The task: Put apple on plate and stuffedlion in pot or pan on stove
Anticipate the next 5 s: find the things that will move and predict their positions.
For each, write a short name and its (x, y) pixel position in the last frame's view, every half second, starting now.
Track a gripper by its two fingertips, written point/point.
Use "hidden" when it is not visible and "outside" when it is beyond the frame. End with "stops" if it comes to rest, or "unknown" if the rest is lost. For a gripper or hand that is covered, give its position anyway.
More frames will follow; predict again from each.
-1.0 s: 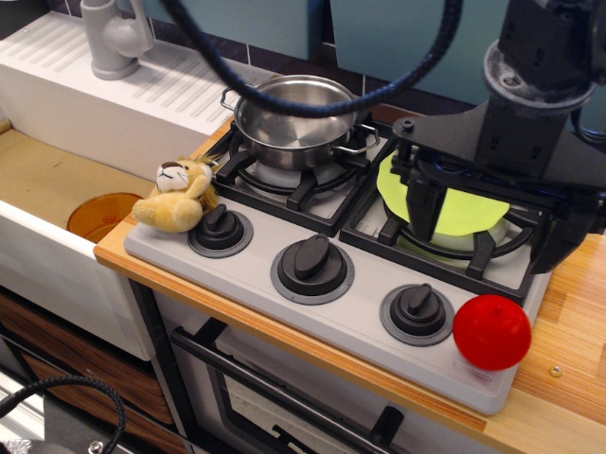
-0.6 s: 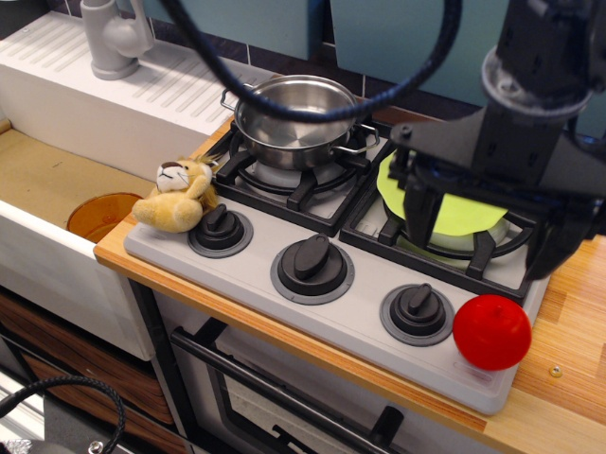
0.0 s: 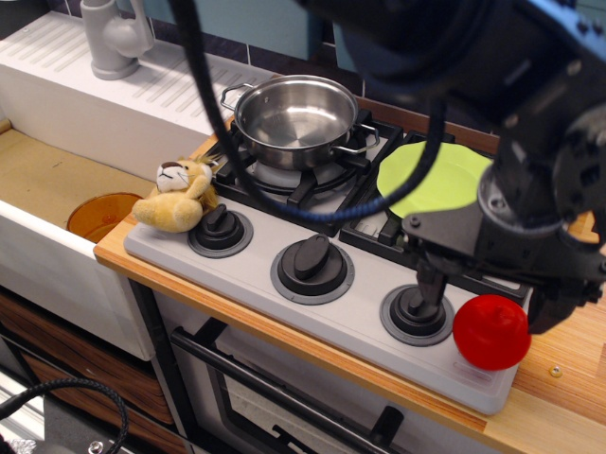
red apple: (491, 332) (487, 320) (494, 270) (501, 219) (482, 167) (460, 159) (451, 168) (469, 173) (498, 178) (487, 170) (494, 166)
black robot gripper: (430, 303)/(536, 331) (435, 312)/(533, 338) (445, 264)/(538, 289) (454, 217)/(543, 241) (441, 167)/(520, 189) (420, 162)/(497, 183) (406, 185)/(485, 205) (410, 192)/(495, 214) (408, 178)/(496, 202) (401, 166)/(493, 190) (401, 166)/(492, 191)

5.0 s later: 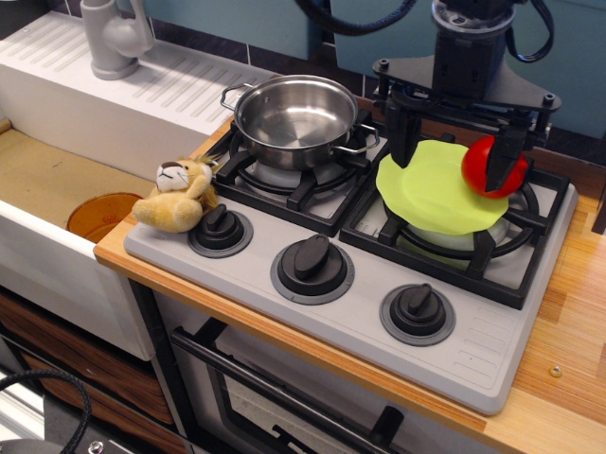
stuffed lion: (177, 196) (177, 196) (177, 196) (177, 196) (165, 191) (177, 186) (189, 182) (246, 97) (292, 80) (308, 112) (307, 113)
black robot gripper: (401, 166)/(492, 191) (353, 153)/(442, 181) (259, 144)/(339, 184) (191, 170)/(262, 203) (138, 175)/(204, 201) (149, 178)/(206, 203) (159, 182)/(209, 205) (214, 99)/(264, 121) (264, 73)/(321, 92) (293, 82)/(365, 104) (312, 84)/(389, 109)

